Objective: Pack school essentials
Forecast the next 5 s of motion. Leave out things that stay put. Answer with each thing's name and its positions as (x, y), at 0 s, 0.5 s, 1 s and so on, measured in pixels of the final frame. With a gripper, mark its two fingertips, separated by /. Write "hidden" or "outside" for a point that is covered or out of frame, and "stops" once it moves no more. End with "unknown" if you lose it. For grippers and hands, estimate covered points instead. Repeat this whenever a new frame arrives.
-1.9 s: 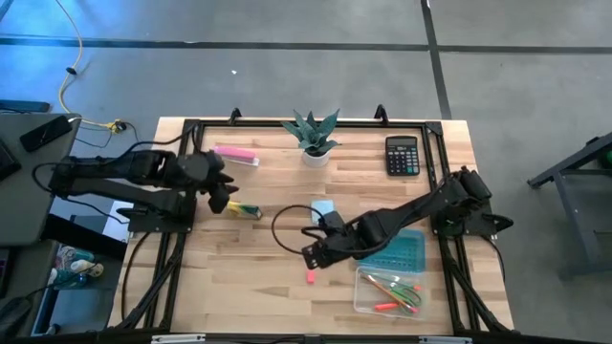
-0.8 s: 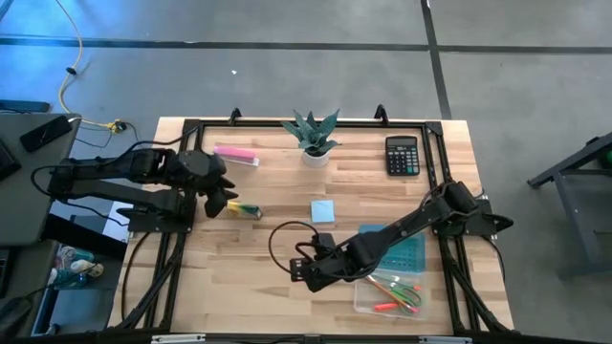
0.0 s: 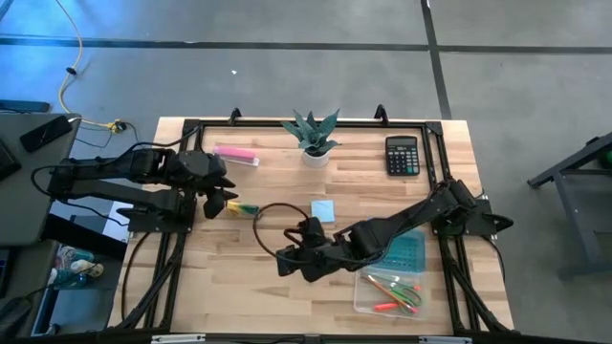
robot's right gripper: (278, 256)/(286, 253) (293, 272)/(301, 270) (305, 275)/(314, 274) (306, 276)/(315, 275) (308, 276)/(316, 275) (311, 277)/(317, 276) (311, 276)/(313, 276) (315, 278)/(315, 278) (316, 280)/(316, 280) (326, 283)/(326, 283) (319, 294)/(323, 292)

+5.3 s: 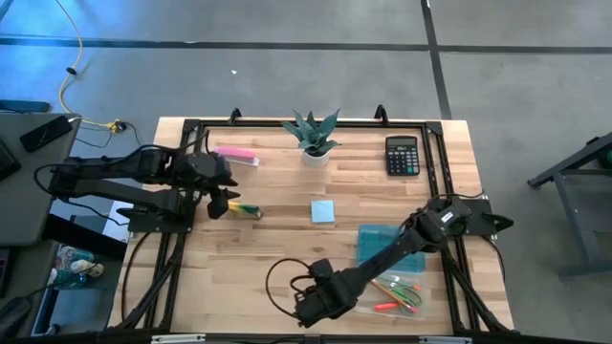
robot's right gripper: (317, 294)/(330, 289) (319, 296)/(334, 289) (320, 297)/(330, 294) (324, 297)/(326, 296) (325, 294)/(327, 293) (348, 284)/(351, 283) (371, 298)/(374, 297) (365, 298)/(370, 296) (364, 286)/(378, 284) (356, 271)/(368, 270) (330, 251)/(342, 251)

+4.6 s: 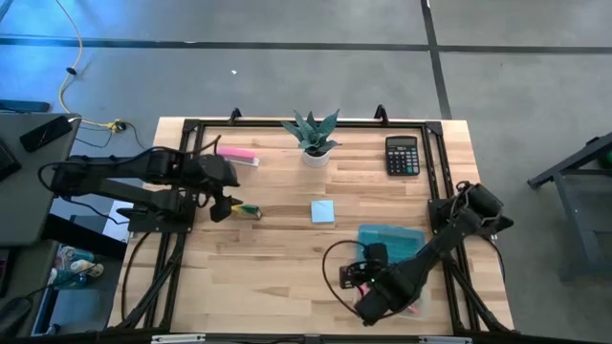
robot's left gripper: (239, 186)/(242, 202) (236, 183)/(236, 200) (223, 176)/(222, 192) (227, 180)/(225, 193) (235, 187)/(235, 188) (237, 183)/(237, 183) stops
robot's right gripper: (352, 267)/(364, 266) (324, 247)/(336, 247) (303, 219)/(314, 219) (302, 211)/(313, 210) (302, 205)/(313, 202) (303, 192)/(314, 189) (312, 193)/(324, 191) (315, 195)/(327, 193) (313, 200)/(331, 198) (310, 207)/(333, 204) (311, 213)/(334, 209)

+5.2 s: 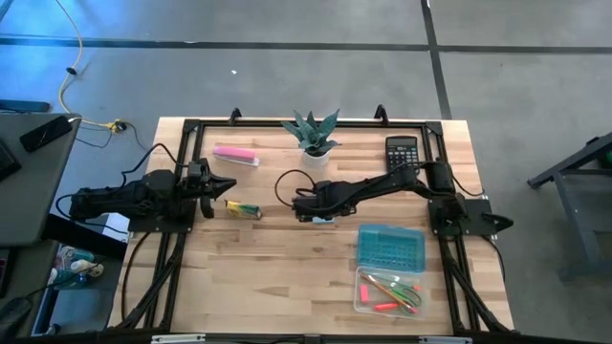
blue sticky note pad: (322, 211) (322, 211) (329, 214) (333, 217) (333, 217) (333, 217) hidden hidden hidden (334, 234) (340, 244)
robot's right gripper: (311, 213)/(334, 210) (309, 214)/(332, 212) (317, 218)/(340, 216) (321, 219)/(344, 216) (321, 218)/(344, 215) (321, 221)/(344, 218) (321, 222)/(343, 220) (322, 225)/(341, 223) (324, 237)/(343, 235) (322, 241)/(341, 242) (328, 245)/(349, 247)

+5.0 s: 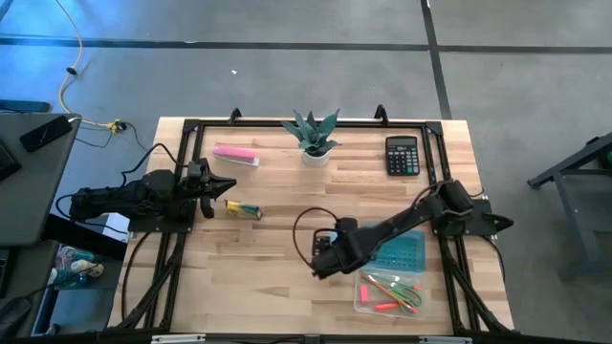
blue sticky note pad: (340, 244) (356, 259) (373, 280) (379, 288) (379, 288) (378, 287) (377, 287) (376, 287) (375, 286) (374, 286) hidden
robot's right gripper: (328, 245)/(349, 247) (344, 261)/(366, 264) (363, 283)/(386, 285) (370, 293)/(393, 294) (367, 292)/(391, 294) (367, 292)/(394, 293) (367, 291)/(394, 292) (364, 288)/(391, 290) (363, 287)/(390, 289) (361, 281)/(388, 282) (356, 277)/(383, 278)

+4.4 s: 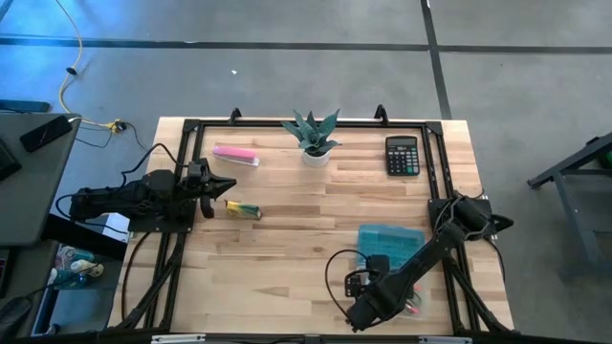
robot's right gripper: (362, 283)/(389, 284) (357, 277)/(384, 278) (350, 274)/(377, 276) (341, 268)/(367, 270) (330, 263)/(355, 266) (317, 259)/(341, 262) (303, 248)/(327, 249) (293, 239)/(317, 238) (286, 235)/(309, 232) (277, 231)/(298, 226) (275, 218)/(297, 209)

